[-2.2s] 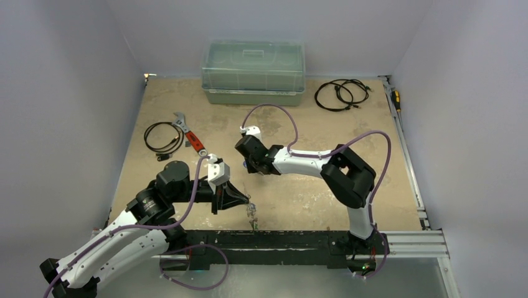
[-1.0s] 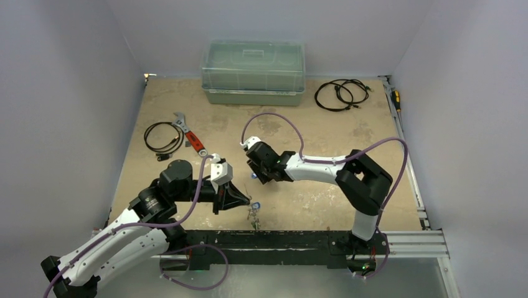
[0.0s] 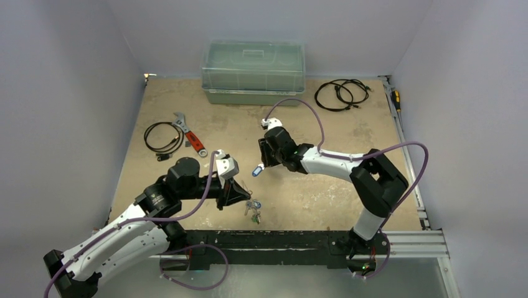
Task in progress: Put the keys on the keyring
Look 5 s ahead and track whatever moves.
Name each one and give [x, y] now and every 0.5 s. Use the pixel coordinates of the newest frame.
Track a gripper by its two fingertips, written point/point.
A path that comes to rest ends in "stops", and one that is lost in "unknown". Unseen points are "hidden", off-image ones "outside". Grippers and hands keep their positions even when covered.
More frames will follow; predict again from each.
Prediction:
robot's right gripper: [262, 158]/[270, 156] [259, 160]/[266, 159] [258, 164]/[265, 163] [257, 164]/[262, 164] [257, 164]/[260, 163] [253, 161]/[257, 160] [254, 161]/[260, 160] [257, 162]/[261, 160] [255, 165]/[257, 164] [259, 164]/[259, 164] [266, 157]/[266, 157]

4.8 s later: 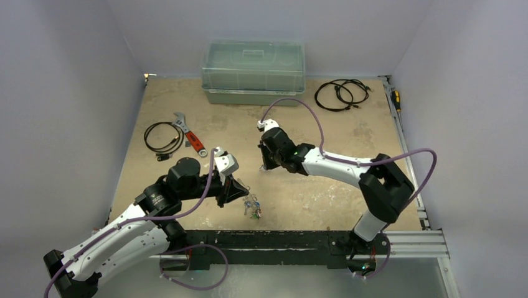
metal keyring with keys: [252, 203] [254, 197] [256, 191] [258, 188] [259, 188] [259, 191] [260, 194] [261, 194] [260, 188] [258, 181] [260, 182]
key with blue tag: [263, 167] [272, 160] [280, 153] [284, 151] [278, 157] [271, 169] [267, 183] [266, 192] [266, 186] [266, 179] [263, 173]
robot's left gripper: [249, 192]/[249, 192] [248, 192]/[248, 192] [250, 184]/[250, 184] [258, 172]/[258, 172] [260, 177]/[260, 177] [258, 180]/[258, 180] [259, 185]/[259, 185] [258, 186]/[258, 186] [259, 184]/[259, 184] [258, 172]/[258, 172] [259, 173]/[259, 173]
robot's right gripper: [264, 160]/[264, 160] [270, 150]/[270, 150] [282, 142]/[282, 142] [290, 140]/[290, 140] [278, 148]/[278, 148] [271, 162]/[271, 162] [266, 176]/[266, 176] [262, 186]/[262, 186] [260, 182]/[260, 182] [263, 171]/[263, 171] [261, 165]/[261, 165]

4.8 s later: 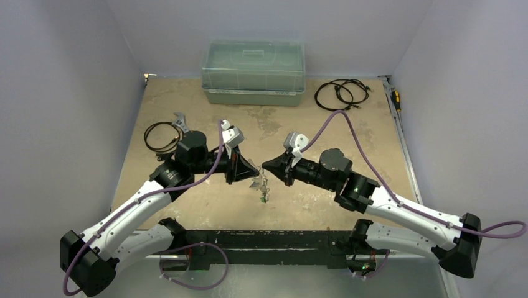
robot's right gripper: [262, 165]/[262, 165] [261, 167]/[261, 167] [260, 168]/[260, 168] [259, 169]/[259, 169] [258, 170]/[258, 170] [255, 170]/[255, 170] [256, 165]/[256, 165] [257, 165]/[257, 165] [259, 166]/[259, 166] [258, 168]/[262, 162] [267, 166]/[275, 156]

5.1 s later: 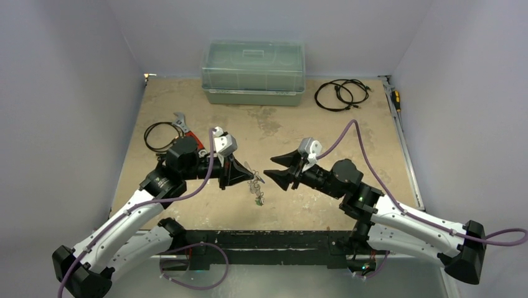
metal keyring with keys: [256, 185] [255, 189] [254, 193] [254, 192] [252, 192] [253, 189] [254, 192] stops
robot's right gripper: [264, 170]/[270, 159] [257, 186]/[258, 174] [253, 180]/[254, 172] [252, 178]/[252, 175] [249, 178]/[249, 178] [251, 175]/[251, 175] [253, 177]/[253, 177] [253, 182]/[253, 182] stops

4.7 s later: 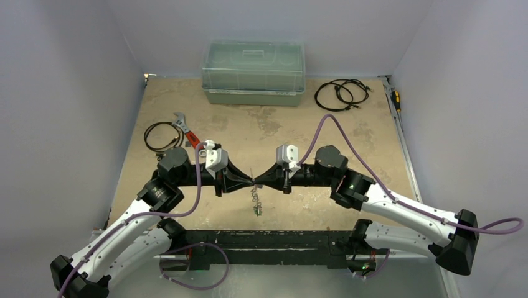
metal keyring with keys: [255, 194] [251, 194] [248, 195] [245, 195] [246, 191] [251, 179] [256, 187] [260, 183] [258, 180] [252, 185] [247, 185]
key with blue tag: [258, 186] [251, 188] [247, 195] [247, 193] [246, 192] [243, 188] [257, 179] [259, 177] [245, 185] [254, 180] [251, 181]
robot's left gripper: [254, 182]/[254, 183] [249, 181]/[249, 181] [247, 182]/[247, 182] [246, 182]/[246, 182] [246, 176]/[246, 183] [240, 158]/[243, 175] [249, 155]/[252, 166] [256, 161]/[257, 169] [259, 165]/[259, 165] [256, 173]/[256, 173] [247, 177]/[247, 177]
robot's right gripper: [254, 181]/[254, 181] [252, 188]/[253, 171] [254, 182]/[254, 169] [248, 183]/[248, 178] [246, 181]/[246, 181] [253, 160]/[253, 160] [255, 166]/[255, 166] [257, 163]/[257, 163] [257, 163]/[257, 163] [259, 166]/[264, 150] [263, 167]/[264, 155]

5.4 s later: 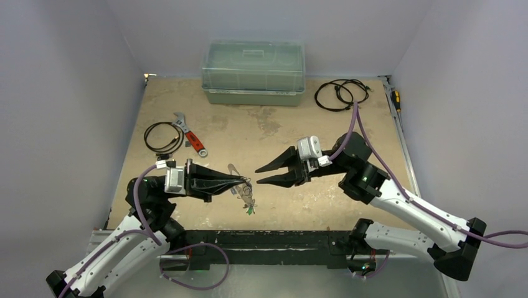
metal keyring with keys: [243, 189] [244, 197] [244, 191] [242, 192] [243, 189] [256, 173] [253, 182] [255, 187] [258, 184] [254, 183] [256, 188]
key with blue tag: [248, 187] [248, 202] [245, 192] [243, 191] [251, 196] [257, 170] [260, 174] [258, 176] [258, 178] [258, 176] [253, 192]
robot's left gripper: [244, 179]/[244, 179] [242, 181]/[242, 181] [242, 179]/[242, 179] [242, 178]/[242, 178] [237, 160]/[241, 179] [238, 159]/[242, 171] [247, 166]/[248, 170] [252, 166]/[252, 169] [253, 168]/[253, 172] [255, 171]/[255, 171] [254, 173]/[254, 173]
robot's right gripper: [257, 180]/[256, 172] [251, 181]/[250, 174] [248, 182]/[246, 175] [244, 181]/[243, 179] [243, 170]/[243, 170] [253, 160]/[253, 160] [256, 165]/[256, 165] [254, 167]/[254, 167] [254, 168]/[254, 168] [254, 168]/[254, 168] [253, 171]/[254, 158]

